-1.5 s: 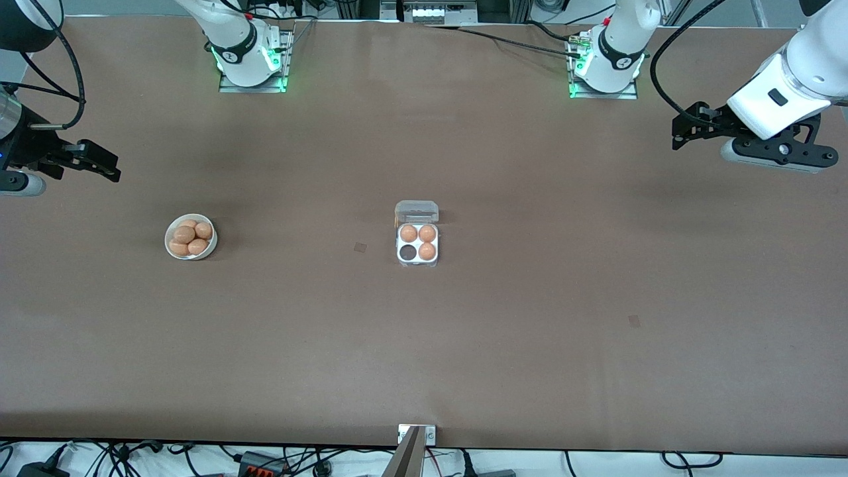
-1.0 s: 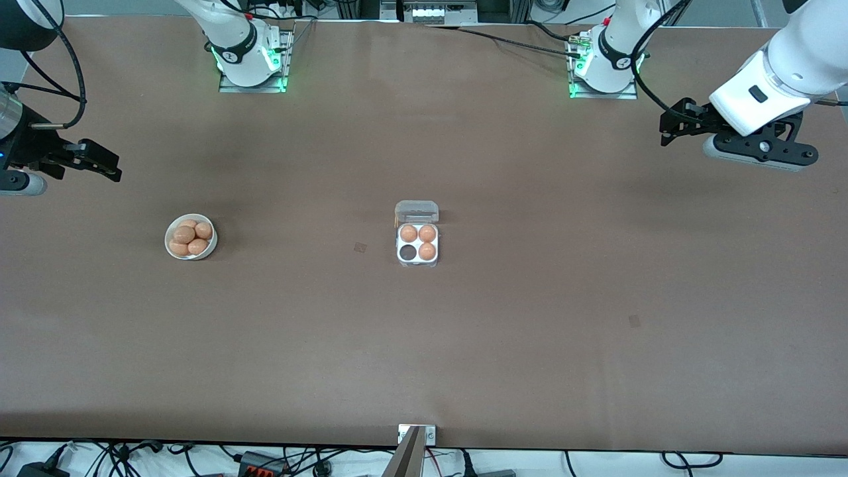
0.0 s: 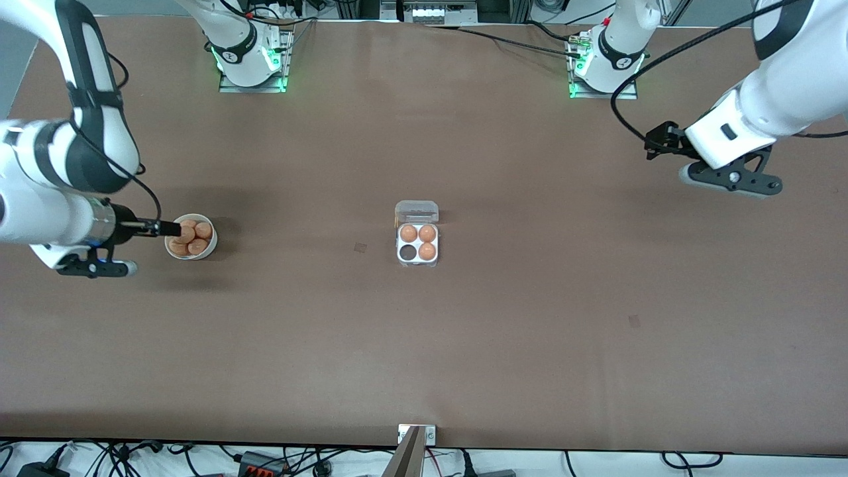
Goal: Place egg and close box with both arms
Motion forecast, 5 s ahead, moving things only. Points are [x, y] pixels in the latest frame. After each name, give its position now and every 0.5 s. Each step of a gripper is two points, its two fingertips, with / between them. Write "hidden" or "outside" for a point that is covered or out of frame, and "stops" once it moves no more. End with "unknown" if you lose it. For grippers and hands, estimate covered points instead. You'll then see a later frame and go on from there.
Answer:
brown egg: [184, 235] [184, 235] [184, 235] [184, 235] [184, 235] [184, 235] [206, 240] [242, 248] [302, 246] [362, 244] [411, 244]
robot's right gripper: [137, 229]/[177, 231] [155, 237]/[192, 239] [158, 233]/[192, 236] [166, 231]/[196, 234] [170, 231]/[197, 234] [177, 232]/[193, 233] [165, 237]/[183, 238] [234, 257]/[253, 253] [328, 260]/[346, 255] [391, 247]/[408, 242] [397, 249]/[414, 245]

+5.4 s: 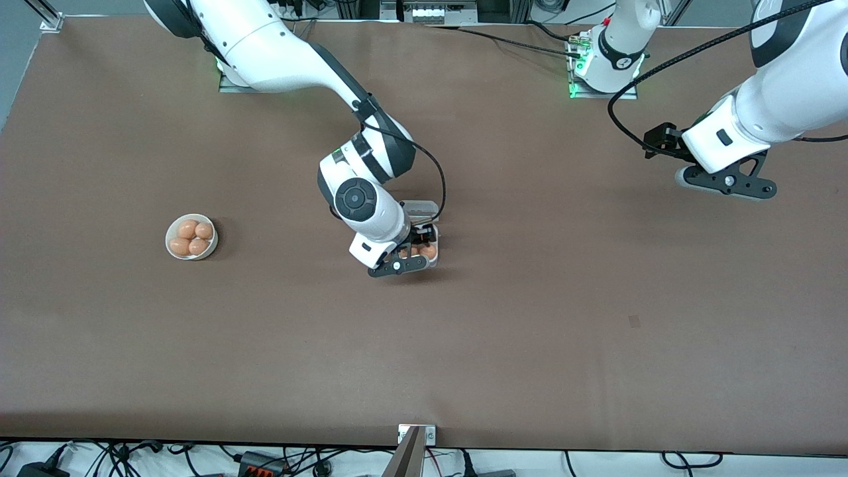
robot's left gripper: [649, 154]/[698, 164] [648, 153]/[697, 163] [652, 151]/[681, 157] [647, 167]/[647, 167] [550, 201]/[550, 201] [483, 194]/[484, 194] [447, 195]/[447, 195] [426, 204]/[427, 204] [426, 213]/[426, 213] [426, 213]/[426, 213] [463, 228]/[463, 228]
robot's right gripper: [398, 249]/[424, 244] [355, 261]/[396, 256] [256, 280]/[301, 281] [168, 277]/[214, 283] [80, 256]/[129, 263] [50, 216]/[104, 219] [72, 188]/[122, 190] [68, 183]/[119, 185] stops

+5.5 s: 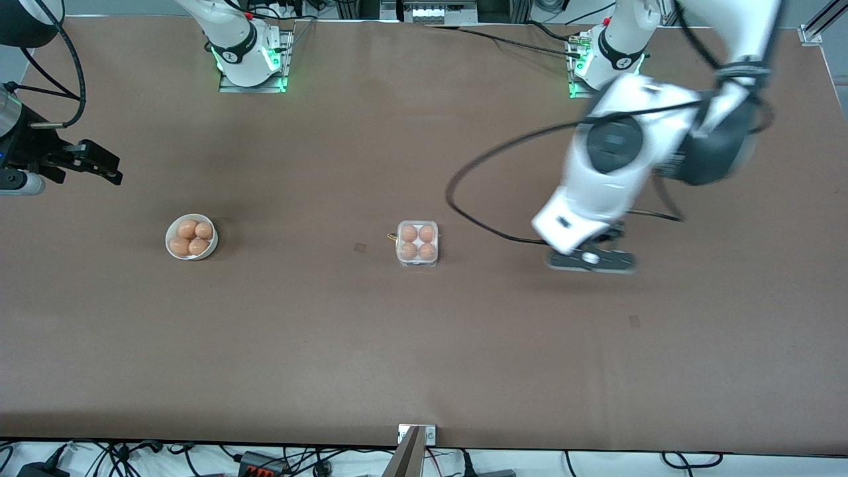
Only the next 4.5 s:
robot's left gripper: [574, 244]/[574, 244] [674, 225]/[678, 226] [682, 179]/[719, 190] [676, 175]/[727, 191] [678, 175]/[729, 191] [687, 173]/[743, 185] [683, 163]/[734, 174] [694, 168]/[747, 178] [701, 164]/[754, 172] [702, 164]/[754, 172]

